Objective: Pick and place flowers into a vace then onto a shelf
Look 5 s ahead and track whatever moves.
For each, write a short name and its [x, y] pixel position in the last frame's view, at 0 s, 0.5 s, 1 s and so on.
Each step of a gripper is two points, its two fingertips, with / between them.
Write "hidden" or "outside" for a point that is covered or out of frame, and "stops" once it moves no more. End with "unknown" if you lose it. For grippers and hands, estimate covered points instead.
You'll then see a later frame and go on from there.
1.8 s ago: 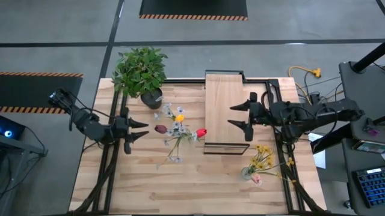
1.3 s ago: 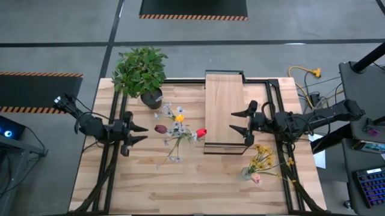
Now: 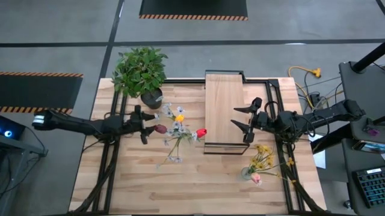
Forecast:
glass vase with tulips and pale blue flowers: [179, 133] [179, 133] [179, 133] [179, 133] [179, 133] [180, 133] [180, 132] [180, 127] [185, 119] [202, 103] [219, 86]
robot's left gripper: [160, 118]/[161, 125] [160, 111]/[163, 118] [166, 122]/[167, 130] [179, 126]/[180, 137] [185, 126]/[186, 138] [188, 127]/[189, 139] [188, 129]/[189, 137] [189, 127]/[189, 134] [191, 118]/[193, 125] [198, 106]/[200, 114] [212, 88]/[215, 95]

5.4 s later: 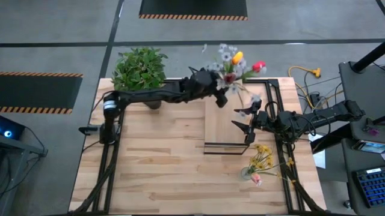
glass vase with tulips and pale blue flowers: [233, 73] [228, 72] [227, 75] [227, 78] stops
robot's left gripper: [223, 80]/[227, 86] [221, 77]/[226, 82] [220, 78]/[225, 84] [220, 81]/[225, 90] [201, 85]/[205, 94] [176, 115]/[176, 125] [161, 122]/[161, 128] stops
robot's right gripper: [231, 120]/[234, 111] [233, 120]/[236, 110] [233, 120]/[235, 110] [233, 120]/[236, 110] [236, 120]/[238, 110] [239, 120]/[241, 110] [242, 126]/[242, 117] [260, 135]/[257, 124] [266, 158]/[260, 147] [271, 167]/[269, 156] [282, 178]/[280, 167]

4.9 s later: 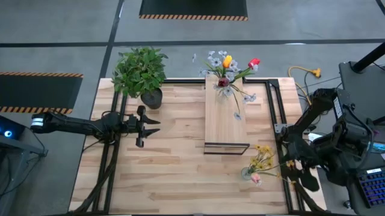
glass vase with yellow and pink flowers: [258, 167] [258, 167] [258, 167] [258, 167] [258, 167] [258, 167] [258, 166] [258, 164] [257, 161] [256, 160] [254, 155]
robot's right gripper: [281, 174]/[279, 163] [278, 191]/[278, 179] [272, 206]/[275, 196] [263, 213]/[269, 204] [251, 209]/[258, 201] [244, 202]/[250, 195] [243, 192]/[250, 186] [243, 183]/[249, 177] [242, 183]/[249, 177] [243, 182]/[249, 175] [242, 176]/[248, 169]

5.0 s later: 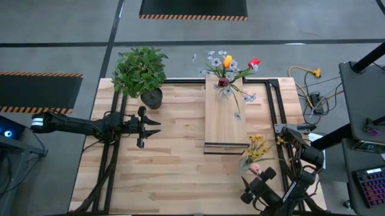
robot's right gripper: [242, 176]/[248, 169] [241, 177]/[247, 170] [240, 172]/[247, 165] [244, 172]/[250, 165] [245, 168]/[256, 159] [240, 163]/[252, 154] [238, 157]/[250, 148] [239, 156]/[248, 150] [240, 156]/[244, 154] [239, 160]/[242, 157] [233, 167]/[236, 164]

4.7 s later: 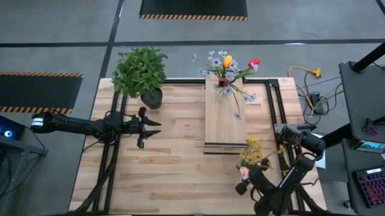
glass vase with yellow and pink flowers: [251, 158] [251, 161] [252, 136] [250, 116] [242, 113] stops
robot's right gripper: [237, 165]/[240, 162] [233, 167]/[236, 163] [236, 142]/[239, 138] [233, 119]/[237, 116] [227, 118]/[231, 116] [228, 118]/[232, 116] [225, 119]/[233, 115] [229, 124]/[236, 119] [234, 132]/[241, 125] [245, 154]/[249, 145] [242, 205]/[239, 194]

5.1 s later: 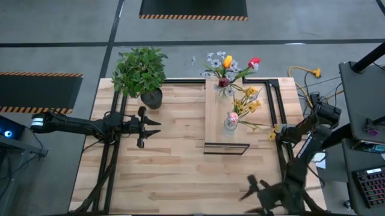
robot's left gripper: [161, 125]/[160, 130] [161, 125]/[160, 130] [161, 125]/[161, 130] [161, 125]/[161, 130] [161, 125]/[161, 130] [161, 126]/[160, 131] [157, 125]/[156, 130] [153, 125]/[152, 130] stops
robot's right gripper: [243, 212]/[239, 201] [240, 191]/[237, 185] [247, 156]/[247, 156] [245, 133]/[245, 133] [240, 123]/[240, 123] stops

